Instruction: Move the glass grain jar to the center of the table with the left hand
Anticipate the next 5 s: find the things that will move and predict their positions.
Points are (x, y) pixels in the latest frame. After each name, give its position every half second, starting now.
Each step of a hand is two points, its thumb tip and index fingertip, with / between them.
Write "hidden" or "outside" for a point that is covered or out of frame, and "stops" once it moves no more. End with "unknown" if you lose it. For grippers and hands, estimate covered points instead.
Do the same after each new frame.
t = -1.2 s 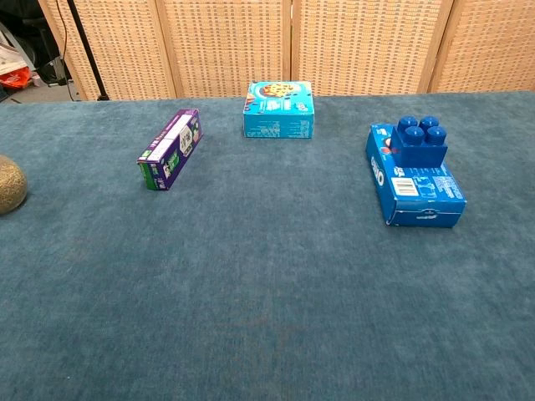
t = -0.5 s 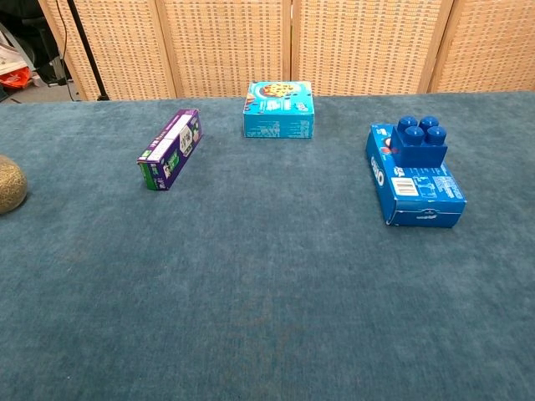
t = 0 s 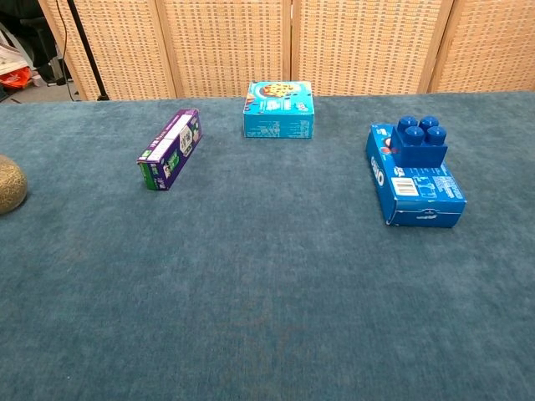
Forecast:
glass grain jar with black lid: (5, 182) (5, 182) (26, 185) (80, 200) (149, 221) (186, 230) (191, 231) (191, 231) (191, 231) (192, 231) (212, 219)
left robot hand: outside outside (0, 163)/(31, 139) (27, 172)/(77, 149) (93, 191)/(155, 167) (120, 178)/(181, 150) (91, 170)/(127, 102) (75, 221)/(131, 102) (122, 254)/(194, 141) (161, 253)/(234, 156) (189, 241)/(261, 152)

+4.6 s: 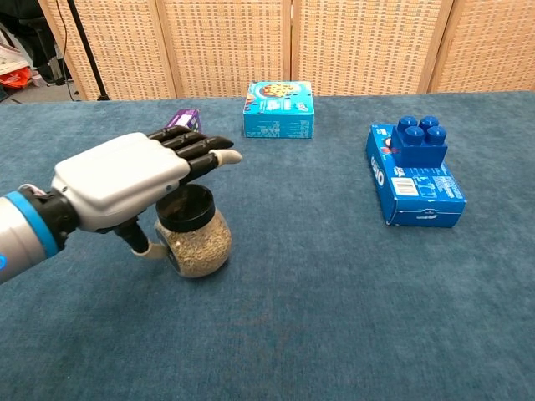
glass grain jar with black lid: (192, 231) (216, 216) (241, 198) (256, 189) (273, 182) (273, 182) (273, 182) (272, 171) (273, 156) stops
left robot hand: (168, 251)/(241, 157) (194, 237)/(264, 150) (219, 217)/(279, 134) (232, 206)/(281, 129) (246, 191)/(292, 115) (241, 210)/(313, 121) (259, 208)/(330, 123) (266, 193)/(332, 112) (265, 170)/(325, 93) (194, 132)/(247, 42) outside

